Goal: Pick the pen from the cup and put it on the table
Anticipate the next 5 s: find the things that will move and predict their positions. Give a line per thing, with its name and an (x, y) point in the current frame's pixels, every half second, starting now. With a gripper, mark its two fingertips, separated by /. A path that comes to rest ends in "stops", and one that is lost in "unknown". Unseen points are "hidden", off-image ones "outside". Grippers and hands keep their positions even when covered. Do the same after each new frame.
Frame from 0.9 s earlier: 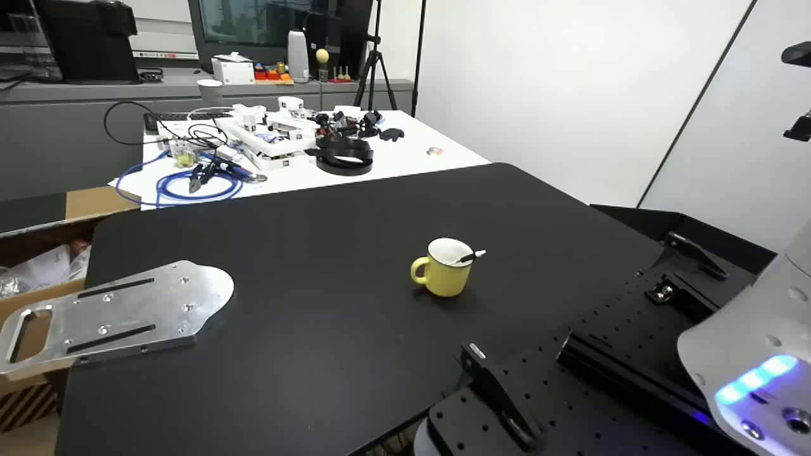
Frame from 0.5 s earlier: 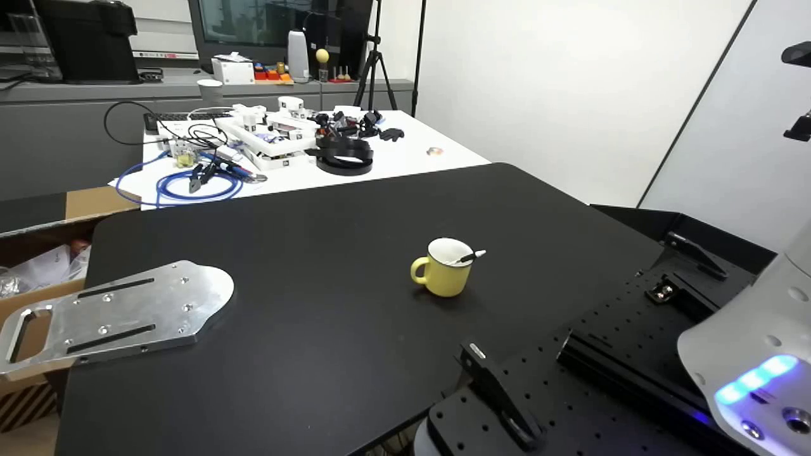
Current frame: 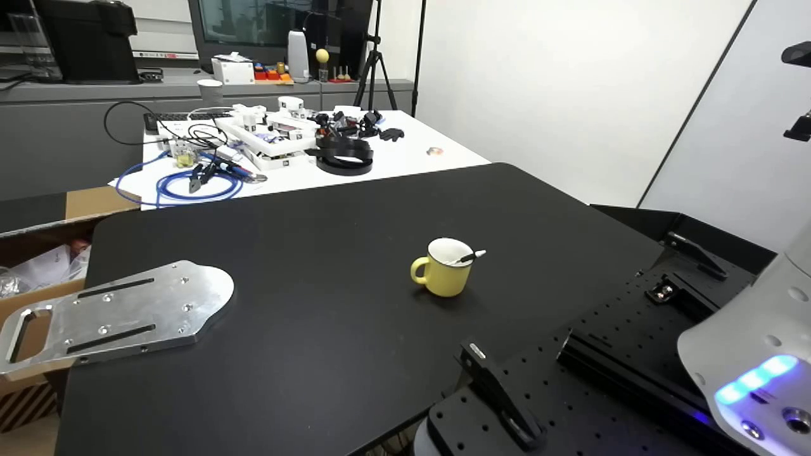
gripper: outside outside (545, 49)/(534, 52) (534, 109)/(531, 118) (530, 117)/(527, 127) (526, 127)/(523, 138) (510, 174)/(507, 189) (494, 195)/(490, 212) (479, 211)/(473, 229) (471, 220)/(464, 240) (474, 229)/(467, 250)

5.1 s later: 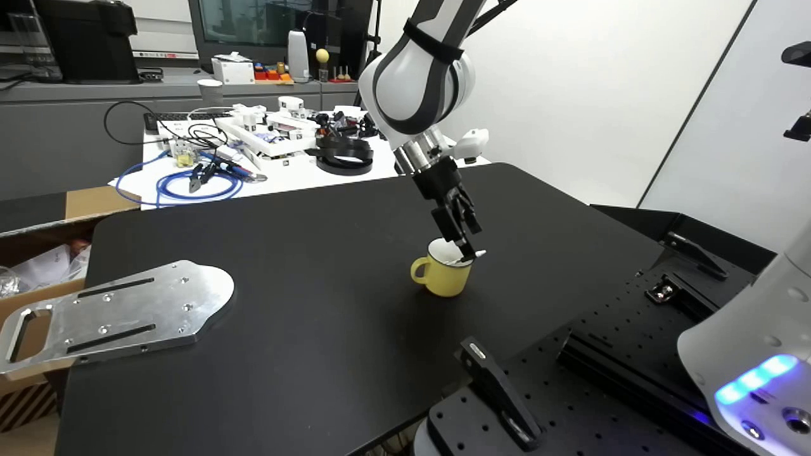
black and white pen: (459, 262) (459, 262) (459, 262) (459, 263) (459, 261) (458, 237) (461, 195) (456, 186) (453, 196) (466, 222) (478, 241)
gripper: (475, 232)/(468, 253) (479, 239)/(472, 260) (480, 246)/(474, 264) (479, 254)/(477, 261) (478, 253)/(477, 256) (479, 225)/(477, 227) (483, 179)/(481, 180) (475, 175)/(473, 177) (465, 191)/(462, 193) (479, 225)/(475, 227) (491, 247)/(483, 251)

